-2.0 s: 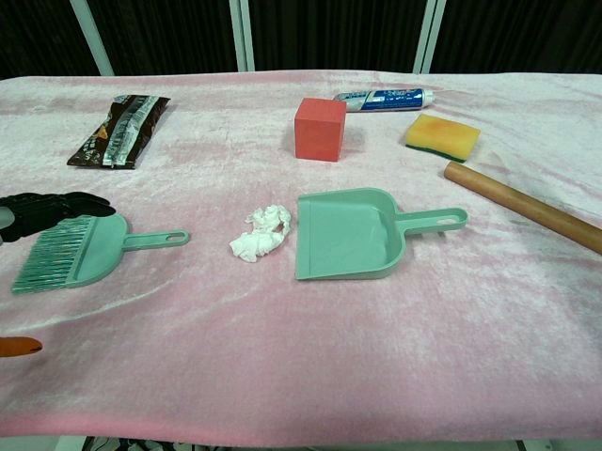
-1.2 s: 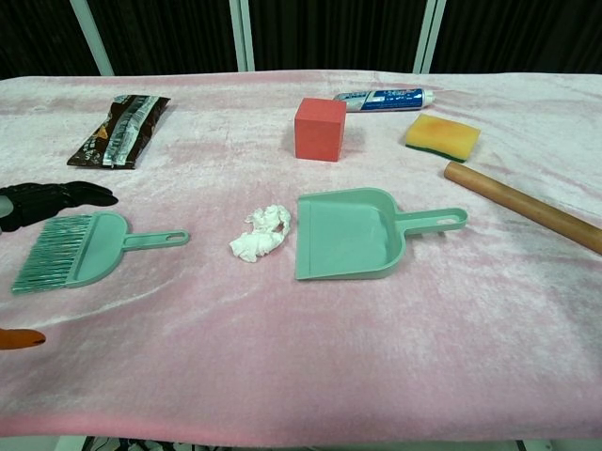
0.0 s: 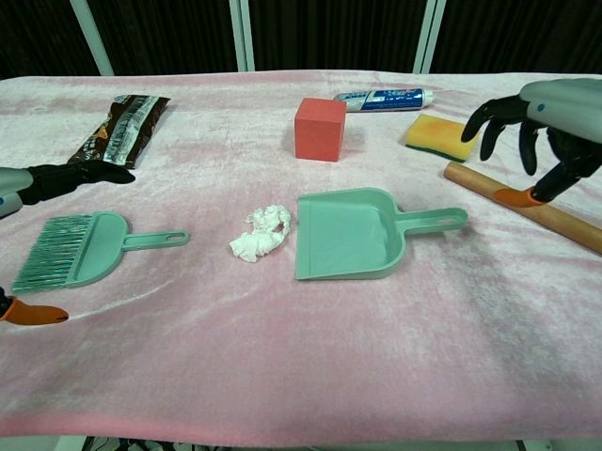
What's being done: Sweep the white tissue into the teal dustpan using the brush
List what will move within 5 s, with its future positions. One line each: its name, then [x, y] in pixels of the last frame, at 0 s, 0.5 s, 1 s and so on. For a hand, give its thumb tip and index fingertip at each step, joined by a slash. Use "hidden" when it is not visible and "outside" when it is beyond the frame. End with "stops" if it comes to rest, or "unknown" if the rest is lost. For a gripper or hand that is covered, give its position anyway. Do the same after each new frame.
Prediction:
teal dustpan: [363, 232] [363, 232] [363, 232] [364, 231] [365, 230] [364, 227] [357, 226] [358, 217] [365, 217] [370, 219] [373, 219]
left robot hand: [69, 316]/[134, 179] [67, 316]/[134, 181] [67, 309]/[132, 173] [68, 302]/[133, 167] [67, 298]/[131, 162] [67, 293]/[130, 159] [74, 270]/[131, 145] [104, 219]/[142, 143] [138, 222]/[157, 179] [146, 241]/[158, 211] [147, 250]/[157, 224]
right robot hand: [494, 195]/[464, 141] [433, 231]/[408, 187] [435, 231]/[417, 201] [433, 235]/[419, 208] [433, 235]/[422, 214] [433, 236]/[425, 216] [428, 228]/[418, 209] [431, 216]/[420, 197] [438, 216]/[427, 197] [442, 218]/[432, 199] [445, 220]/[435, 200]

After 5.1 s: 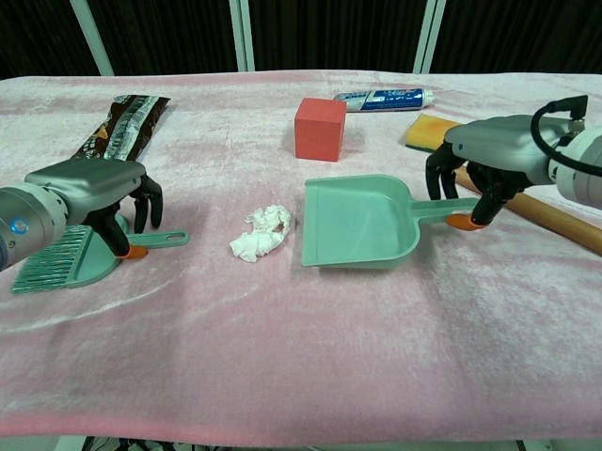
teal hand brush: [90, 250] [98, 251] [135, 231] [172, 218] [232, 218] [262, 217] [313, 210] [362, 186] [339, 168] [335, 176] [369, 198]
teal dustpan: [373, 219] [375, 223] [388, 234] [389, 221] [400, 222] [404, 223] [400, 232] [386, 240] [378, 238] [375, 239] [375, 243]
crumpled white tissue: [262, 233] [262, 233] [262, 233] [262, 233] [262, 233] [262, 233] hidden [336, 220] [330, 222] [335, 229] [349, 239]
left robot hand: [148, 252]/[156, 226] [157, 249]/[161, 228] [189, 227]/[194, 205] [225, 213]/[229, 190] [281, 205]/[282, 182] [308, 197]/[305, 176] [362, 187]/[358, 164] [411, 161]/[406, 137] [385, 140]/[380, 117] [381, 148]/[376, 125] [418, 169]/[412, 146]
right robot hand: [446, 220]/[435, 200] [448, 222]/[437, 203] [459, 223]/[448, 205] [457, 210]/[448, 192] [469, 211]/[458, 194] [472, 212]/[463, 195] [471, 226]/[460, 207] [457, 232]/[446, 212] [449, 229]/[438, 210] [446, 230]/[435, 212] [448, 235]/[436, 217]

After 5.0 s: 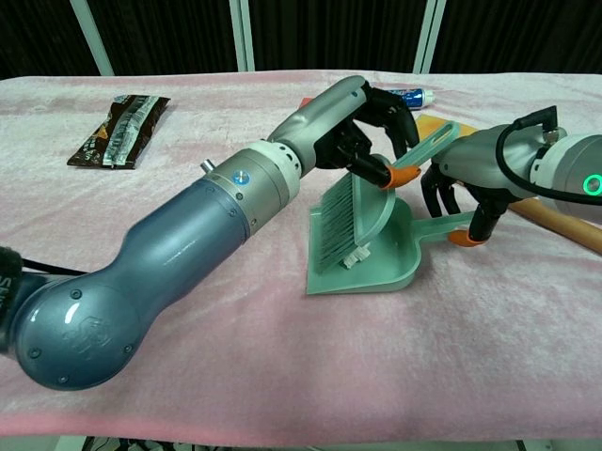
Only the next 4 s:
teal hand brush: [372, 199] [361, 150] [262, 113] [204, 102] [179, 99] [139, 138] [93, 201] [78, 246] [87, 256]
teal dustpan: [375, 243] [381, 238] [383, 243] [394, 254] [400, 260] stops
crumpled white tissue: [350, 240] [343, 227] [345, 231] [353, 244] [359, 254] stops
left robot hand: [420, 170]/[415, 148] [410, 118]/[405, 93] [304, 80]/[298, 51] [243, 70]/[237, 40] [217, 66]/[211, 36] [184, 115]/[183, 90] [153, 190]/[155, 168] [139, 240]/[154, 204] [136, 252]/[167, 199]
right robot hand: [448, 236]/[436, 217] [454, 231]/[443, 212] [458, 241]/[448, 221] [468, 246]/[457, 227] [486, 257]/[453, 210] [516, 254]/[469, 179] [535, 244]/[483, 157] [538, 236]/[485, 147] [543, 234]/[489, 144]

